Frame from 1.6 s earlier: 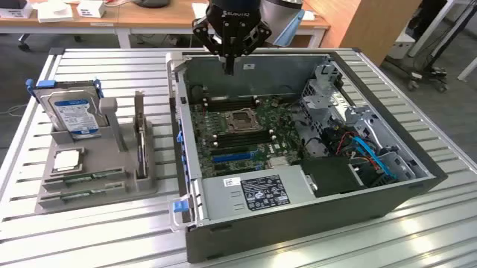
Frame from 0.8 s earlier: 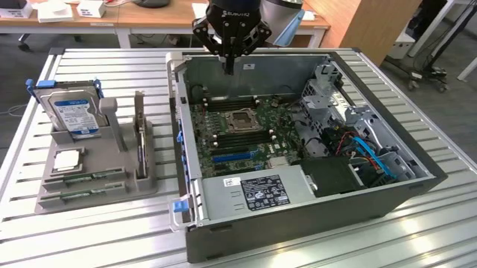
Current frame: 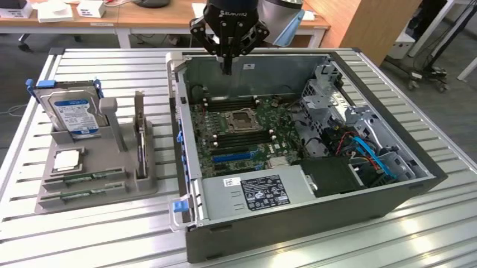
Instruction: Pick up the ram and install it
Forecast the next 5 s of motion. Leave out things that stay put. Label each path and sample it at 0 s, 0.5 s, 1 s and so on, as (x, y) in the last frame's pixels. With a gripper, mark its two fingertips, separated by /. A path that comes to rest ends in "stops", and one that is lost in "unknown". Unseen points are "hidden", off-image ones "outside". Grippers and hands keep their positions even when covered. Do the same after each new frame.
gripper: (226, 72)/(226, 72) (222, 72)/(222, 72) (218, 72)/(218, 72) (213, 72)/(213, 72) (209, 72)/(209, 72) (204, 73)/(204, 73) (198, 73)/(198, 73) (193, 73)/(193, 73) (187, 73)/(187, 73) (181, 74)/(181, 74) (175, 74)/(175, 74)

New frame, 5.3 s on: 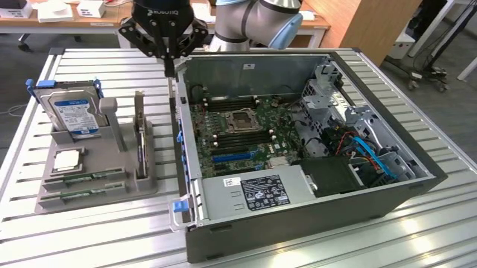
gripper: (171, 74)/(171, 74) (164, 74)/(164, 74) (157, 75)/(157, 75) (150, 75)/(150, 75) (145, 75)/(145, 75) (140, 75)/(140, 75) (135, 76)/(135, 76) (129, 76)/(129, 76) (123, 76)/(123, 76) (117, 76)/(117, 76) (110, 77)/(110, 77)

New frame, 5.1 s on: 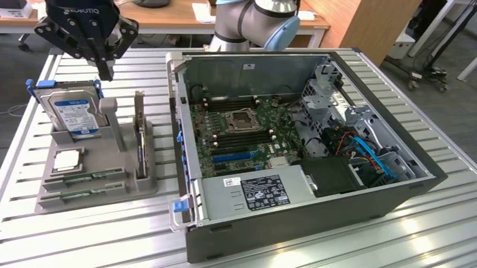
gripper: (109, 77)/(109, 77) (102, 77)/(102, 77) (95, 77)/(95, 77) (88, 78)/(88, 78) (81, 78)/(81, 78) (75, 78)/(75, 78) (70, 79)/(70, 79) (68, 79)/(68, 79) (68, 79)/(68, 79) (68, 81)/(68, 81) (67, 84)/(67, 84)

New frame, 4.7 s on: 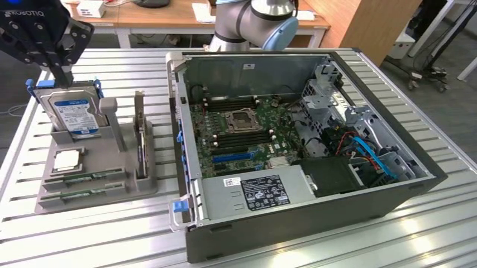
gripper: (67, 82)/(67, 82) (66, 86)/(66, 86) (65, 89)/(65, 89) (64, 92)/(64, 92) (63, 95)/(63, 95) stops

